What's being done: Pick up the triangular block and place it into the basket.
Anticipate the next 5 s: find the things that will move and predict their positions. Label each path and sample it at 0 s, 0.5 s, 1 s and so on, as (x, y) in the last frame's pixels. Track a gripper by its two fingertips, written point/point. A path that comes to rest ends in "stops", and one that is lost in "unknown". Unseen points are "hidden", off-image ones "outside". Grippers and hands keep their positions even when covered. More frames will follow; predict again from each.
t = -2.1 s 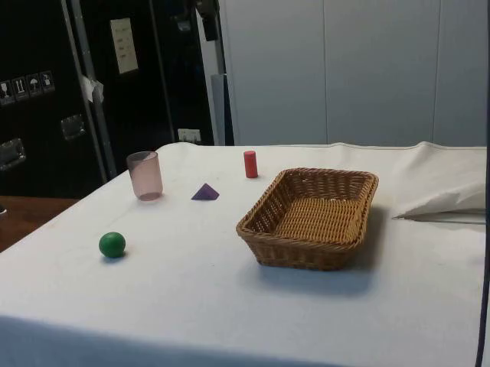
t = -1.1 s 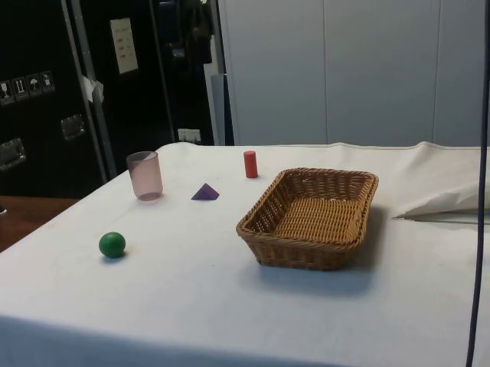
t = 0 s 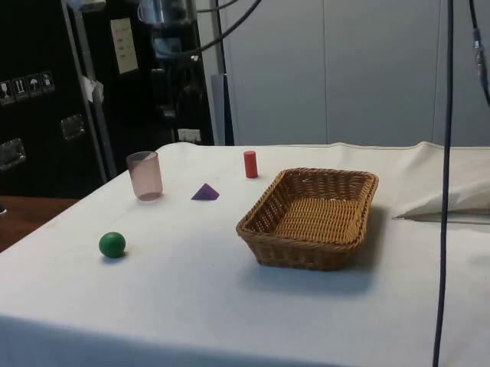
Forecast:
purple triangular block: (205, 193) (205, 193) (205, 193) (205, 193) (205, 193) (205, 193) (206, 192) (207, 191) (207, 190) (210, 171) (218, 152)
black robot gripper: (172, 128)/(192, 118) (178, 146)/(197, 134) (187, 154)/(205, 141) (191, 162)/(208, 149) (193, 173)/(208, 158) (195, 183)/(210, 167) (198, 191)/(211, 176) (205, 192)/(211, 184) (206, 191)/(211, 185) (209, 173)/(213, 167) (217, 153)/(221, 148)

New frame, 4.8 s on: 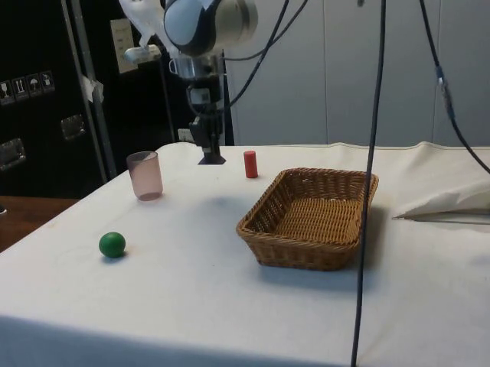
purple triangular block: (212, 158) (227, 143) (242, 128) (257, 126) (273, 131) (289, 137) (298, 165) (307, 193) (311, 203) stops
black robot gripper: (211, 159)/(215, 154) (226, 144)/(230, 139) (241, 130)/(244, 125) (256, 127)/(260, 122) (272, 132)/(275, 127) (289, 138)/(291, 132) (299, 167)/(300, 161) (309, 196)/(309, 189) (312, 215)/(313, 199) (311, 215)/(314, 196) (295, 189)/(301, 171)

